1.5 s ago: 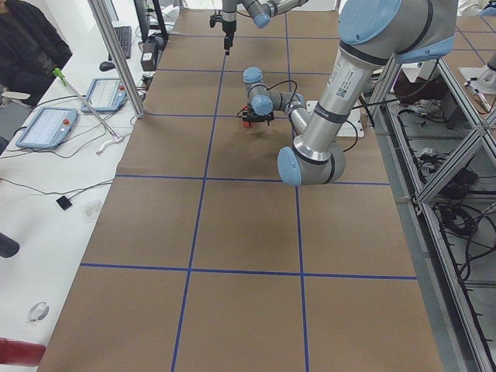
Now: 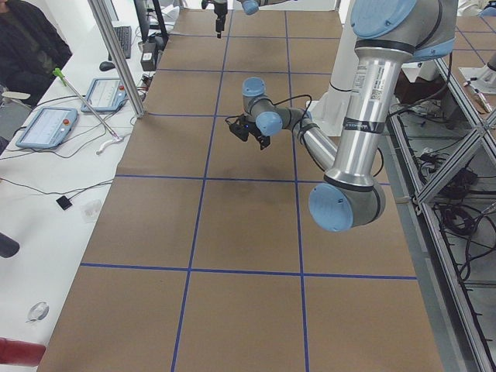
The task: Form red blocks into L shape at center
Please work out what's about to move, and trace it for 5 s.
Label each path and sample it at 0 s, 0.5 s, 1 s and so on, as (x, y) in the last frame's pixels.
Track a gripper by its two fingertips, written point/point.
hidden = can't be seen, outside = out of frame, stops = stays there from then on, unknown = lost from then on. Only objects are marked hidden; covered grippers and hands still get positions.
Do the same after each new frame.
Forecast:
robot's left gripper: (261, 148)/(247, 137) (238, 183)/(232, 164) (208, 231)/(216, 208) (204, 247)/(214, 223) (209, 255)/(215, 228) (215, 265)/(219, 238) (221, 273)/(223, 246) (220, 272)/(222, 245) stops
robot's right gripper: (220, 39)/(223, 32) (220, 24)/(222, 17) (221, 19)/(222, 12) (226, 16)/(226, 9) (228, 15)/(229, 8) (230, 15)/(230, 9) (231, 14)/(231, 7) (231, 12)/(232, 5) stops

